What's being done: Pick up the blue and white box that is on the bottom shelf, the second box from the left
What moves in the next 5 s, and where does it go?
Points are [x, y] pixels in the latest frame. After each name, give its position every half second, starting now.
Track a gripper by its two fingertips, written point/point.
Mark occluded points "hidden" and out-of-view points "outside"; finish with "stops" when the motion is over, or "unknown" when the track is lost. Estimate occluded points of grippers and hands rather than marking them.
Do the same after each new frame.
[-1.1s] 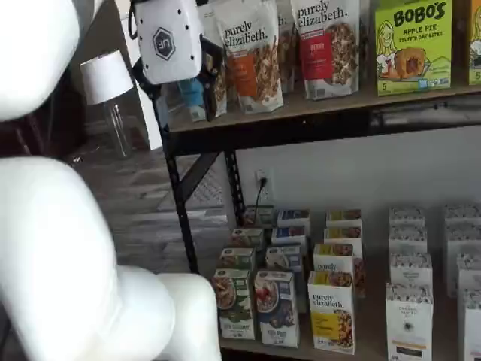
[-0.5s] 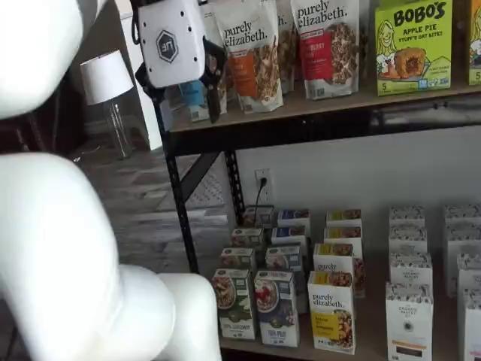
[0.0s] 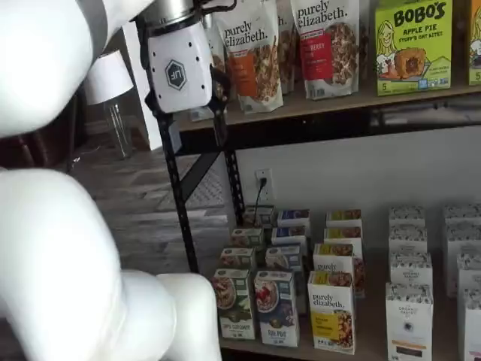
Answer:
gripper: [177, 144]/[219, 138] [185, 167]/[225, 161] [192, 189]/[229, 186] [199, 213]/[235, 210] [205, 230]/[239, 228] [206, 238]/[238, 236] [206, 247]/[237, 246] [216, 252]/[246, 251] [223, 256]/[253, 256] [226, 257]/[255, 257] [228, 261]/[256, 260]

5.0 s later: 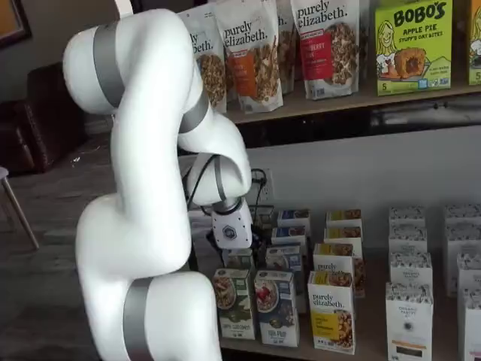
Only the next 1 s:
gripper: [228, 261]/[256, 260] [229, 268]/[257, 267] [234, 270]/[262, 269]

